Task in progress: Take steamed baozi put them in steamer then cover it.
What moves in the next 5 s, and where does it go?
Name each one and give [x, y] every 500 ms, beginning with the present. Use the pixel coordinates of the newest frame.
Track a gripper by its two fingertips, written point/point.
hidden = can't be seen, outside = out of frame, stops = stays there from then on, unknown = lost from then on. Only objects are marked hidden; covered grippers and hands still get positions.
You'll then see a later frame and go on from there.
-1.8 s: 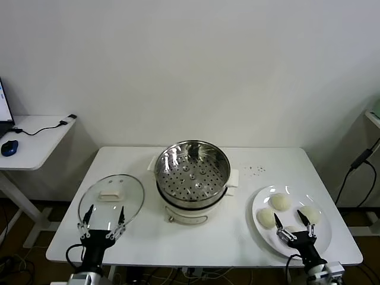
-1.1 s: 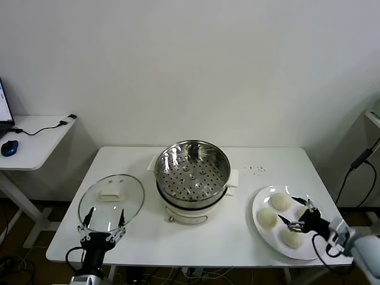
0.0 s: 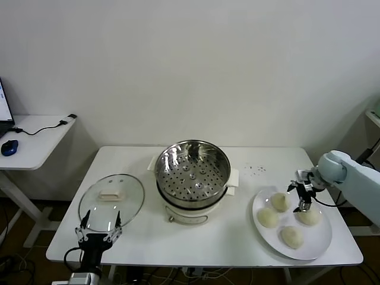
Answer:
white baozi: [280, 201] [280, 201] [280, 201] [275, 187] [247, 141] [225, 149] [203, 158] [194, 161] stops
robot's left gripper: [90, 211]/[118, 211] [89, 212]/[118, 213] [89, 214]/[117, 214] [90, 213]/[118, 214] [89, 215]/[117, 215] [88, 216]/[117, 217] [85, 219]/[114, 219] [87, 219]/[115, 219] [88, 217]/[117, 217] [91, 218]/[120, 218] [90, 220]/[119, 221]
robot's right gripper: [288, 192]/[293, 212] [280, 193]/[286, 212] [280, 194]/[286, 210] [269, 170]/[277, 184] [227, 132]/[241, 143] [192, 143]/[209, 146] [187, 159]/[204, 159] [184, 158]/[205, 159] [197, 137]/[217, 145] [252, 148]/[260, 169] [274, 191]/[278, 213]

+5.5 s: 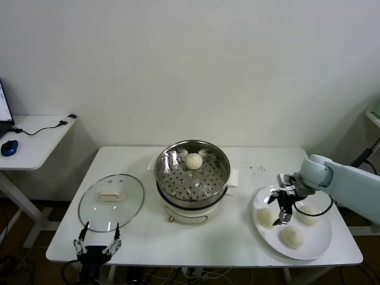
white baozi: [267, 217] [267, 217] [268, 195] [260, 169] [215, 147] [184, 161] [177, 169] [175, 174] stops
robot's left gripper: [89, 222]/[118, 223] [89, 223]/[118, 224] [91, 224]/[120, 224] [97, 222]/[125, 223] [96, 219]/[124, 220] [94, 219]/[123, 220] [94, 220]/[123, 221] [96, 218]/[124, 220] [99, 217]/[127, 219] [94, 220]/[123, 222] [94, 222]/[123, 224]
robot's right gripper: [269, 207]/[273, 228] [267, 210]/[271, 228] [269, 198]/[272, 215] [259, 149]/[262, 165] [207, 138]/[209, 153] [178, 159]/[181, 174] [175, 168]/[178, 186] [187, 157]/[191, 176] [241, 165]/[248, 186] [276, 204]/[285, 228] [291, 223]/[299, 247]

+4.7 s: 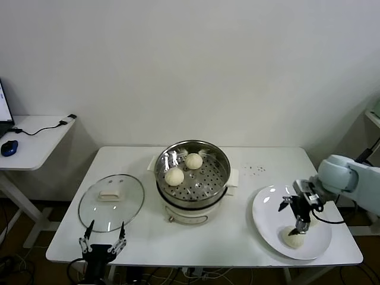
white baozi: [292, 237] [292, 237] [292, 237] [289, 223] [258, 171] [217, 163] [197, 184] [194, 192] stops
robot's right gripper: [284, 216]/[293, 240] [292, 224]/[300, 248] [291, 229]/[299, 249] [283, 208]/[293, 227] [249, 156]/[264, 170] [201, 159]/[220, 165] [186, 186]/[206, 188] [183, 193]/[206, 195] [186, 177]/[209, 181] [227, 146]/[243, 163] [284, 168]/[292, 189]

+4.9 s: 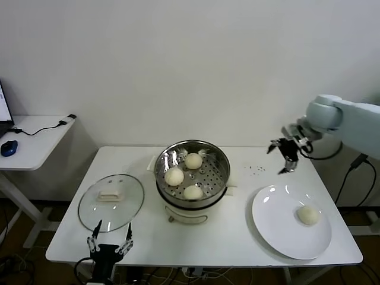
white baozi: [308, 215] [308, 215] [308, 215] [308, 215] [300, 195] [263, 154] [242, 153] [227, 164] [211, 174] stops
robot's left gripper: [102, 221]/[130, 223] [100, 224]/[128, 227] [99, 226]/[127, 228] [99, 226]/[127, 228] [102, 225]/[129, 227] [107, 224]/[135, 226] [108, 226]/[136, 229] [105, 226]/[134, 229] [106, 226]/[134, 228] stops
robot's right gripper: [276, 159]/[285, 180] [302, 194]/[309, 216] [309, 207]/[316, 228] [309, 209]/[314, 227] [301, 192]/[304, 208] [261, 144]/[263, 159] [220, 140]/[223, 155] [212, 160]/[216, 174] [213, 167]/[217, 183] [212, 159]/[216, 177] [210, 137]/[209, 158]

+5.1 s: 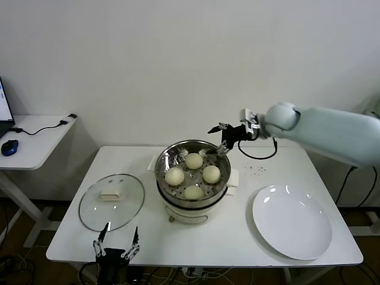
glass lid with white handle: [112, 202] [112, 202] [112, 202] [112, 202] [112, 202] [112, 202] [111, 201] [104, 200] [97, 188] [120, 172] [154, 160]
robot's left gripper: [108, 223]/[136, 226] [101, 212]/[130, 216] [99, 198]/[121, 210] [111, 189]/[117, 205] [109, 181]/[111, 196] [109, 175]/[111, 189] [110, 178]/[111, 187] [107, 181]/[107, 182] [88, 168]/[89, 169] [98, 148]/[98, 150] [152, 136]/[152, 138]
robot's right gripper: [210, 134]/[206, 154] [229, 128]/[215, 144] [268, 153]/[249, 161] [293, 183]/[273, 188] [302, 196]/[281, 200] [300, 200]/[279, 204] [299, 201]/[278, 206] [298, 201]/[277, 206] [301, 198]/[279, 204] [300, 194]/[279, 200] [302, 193]/[281, 199]

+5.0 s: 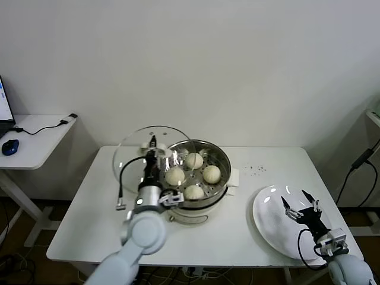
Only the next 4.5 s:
glass lid with white handle: [154, 160] [191, 165] [195, 169] stops
robot's left gripper: [152, 136]/[152, 138] [189, 141]/[190, 143] [196, 146]/[196, 147] [194, 146]/[194, 148] [192, 148]/[193, 149] [192, 148]/[192, 151] [190, 145]/[192, 158] [174, 146]/[180, 164] [115, 166]/[134, 179] [89, 186]/[117, 190]
robot's right gripper: [302, 193]/[281, 199] [303, 194]/[282, 201] [302, 195]/[281, 201] [302, 196]/[281, 202] [300, 196]/[280, 202] [300, 196]/[279, 203] [301, 196]/[281, 202] [302, 195]/[282, 201] [299, 193]/[278, 199] [294, 195]/[273, 200]

